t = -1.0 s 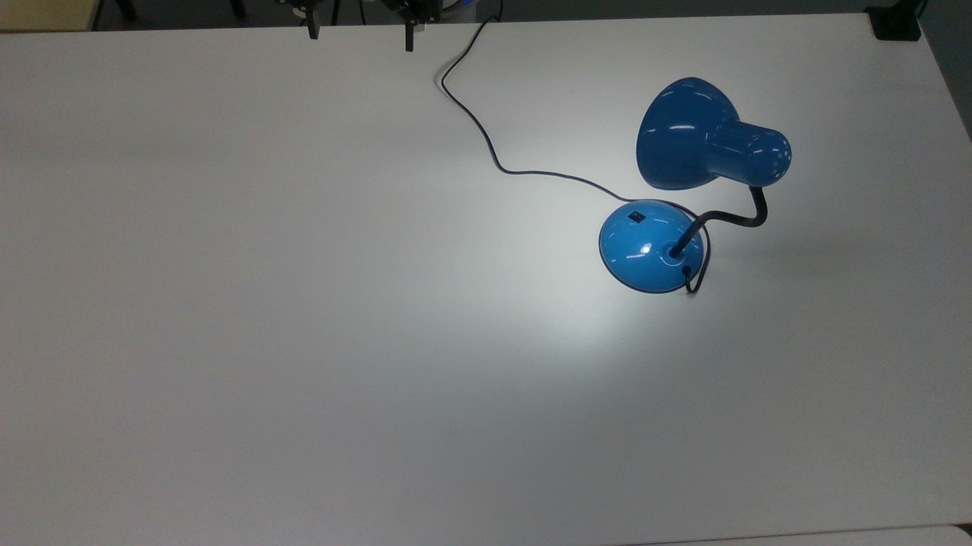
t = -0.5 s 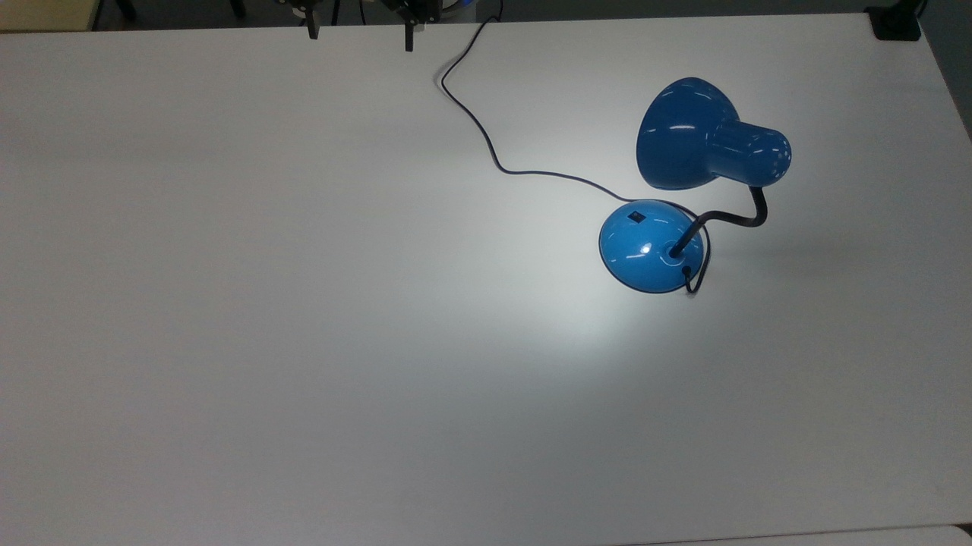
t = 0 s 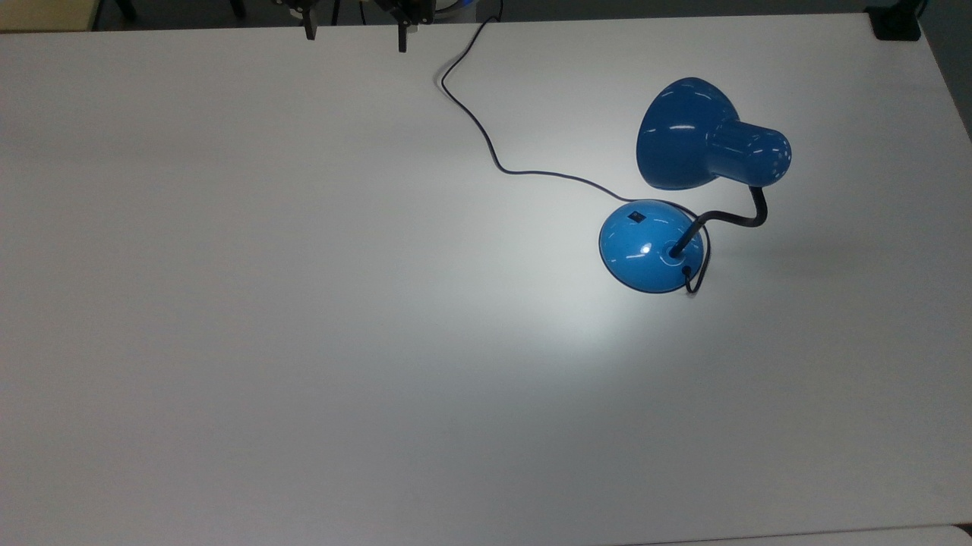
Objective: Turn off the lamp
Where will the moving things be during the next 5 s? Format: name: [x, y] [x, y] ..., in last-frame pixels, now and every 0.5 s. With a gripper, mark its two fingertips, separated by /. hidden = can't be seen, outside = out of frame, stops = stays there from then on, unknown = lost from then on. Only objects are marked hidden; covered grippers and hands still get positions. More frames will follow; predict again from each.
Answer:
gripper: [319, 32]/[400, 46] [351, 46]/[368, 48] [367, 50]/[367, 51] [416, 89]/[417, 89] [493, 129]/[493, 129] [534, 147]/[535, 147] [565, 161]/[565, 160] [600, 176]/[601, 176] [617, 208]/[617, 208] [630, 216]/[630, 216] [631, 216]/[631, 216]

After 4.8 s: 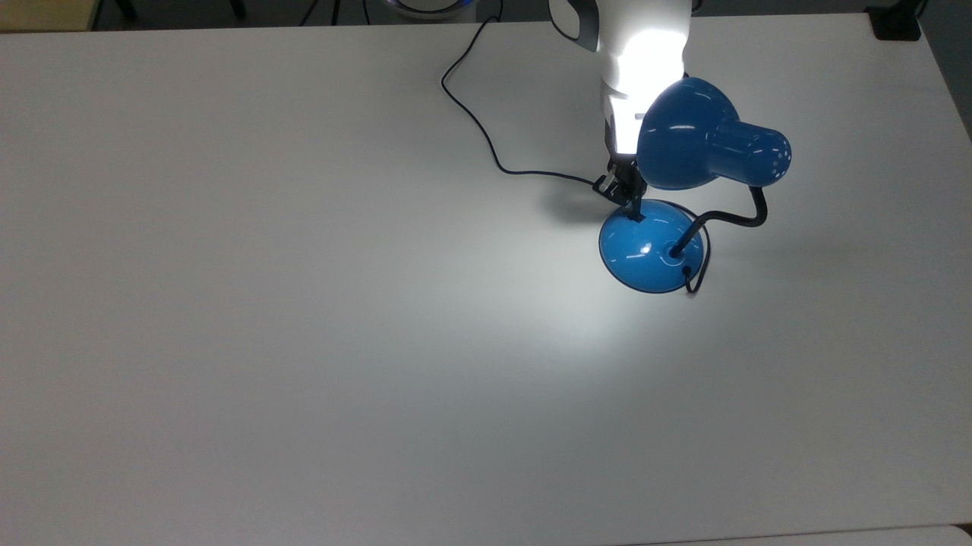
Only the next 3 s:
gripper: [632, 215]/[632, 215] [631, 217]/[631, 216] [596, 199]/[597, 199] [525, 170]/[525, 170] [451, 152]/[453, 151] [396, 104]/[416, 106] [332, 30]/[414, 44]

